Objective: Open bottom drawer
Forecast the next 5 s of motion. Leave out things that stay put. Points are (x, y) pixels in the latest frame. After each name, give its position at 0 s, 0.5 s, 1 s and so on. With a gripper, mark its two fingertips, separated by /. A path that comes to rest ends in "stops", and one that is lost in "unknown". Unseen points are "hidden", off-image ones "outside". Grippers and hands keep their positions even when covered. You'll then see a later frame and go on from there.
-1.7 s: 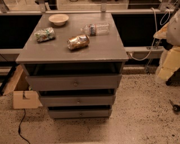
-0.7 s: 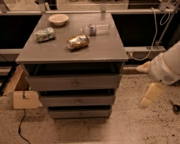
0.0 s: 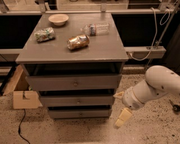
robot gripper with yellow fingers: (114, 96)/(116, 127) (113, 99)/(115, 129) (112, 102)/(114, 130) (110, 104)/(113, 132) (106, 106)/(109, 132) (102, 108)/(106, 133) (99, 109)/(104, 133) (96, 110)/(101, 133) (95, 109)/(98, 131) (94, 107)/(95, 129) (94, 106)/(94, 127)

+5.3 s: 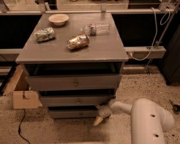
gray drawer with round knob: (80, 111) (80, 112) (80, 112) (80, 116) stops
robot gripper with yellow fingers: (95, 105)/(94, 125) (95, 106)/(94, 124) (95, 107)/(94, 121) (95, 116)/(95, 123) (95, 119)/(95, 123) (95, 119)/(95, 123) (95, 118)/(95, 122) (96, 115)/(97, 127) (98, 114)/(98, 132) (99, 114)/(99, 133) (98, 116)/(98, 129)

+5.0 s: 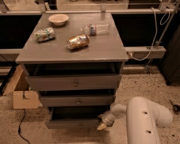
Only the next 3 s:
gray drawer with round knob: (80, 117) (80, 120) (80, 123) (80, 124) stops
robot gripper with yellow fingers: (98, 116)/(98, 129) (98, 122)/(98, 131) (99, 129)/(98, 137) (98, 130)/(98, 137) (97, 130)/(97, 138) (98, 131)/(98, 138) (98, 131)/(99, 138)

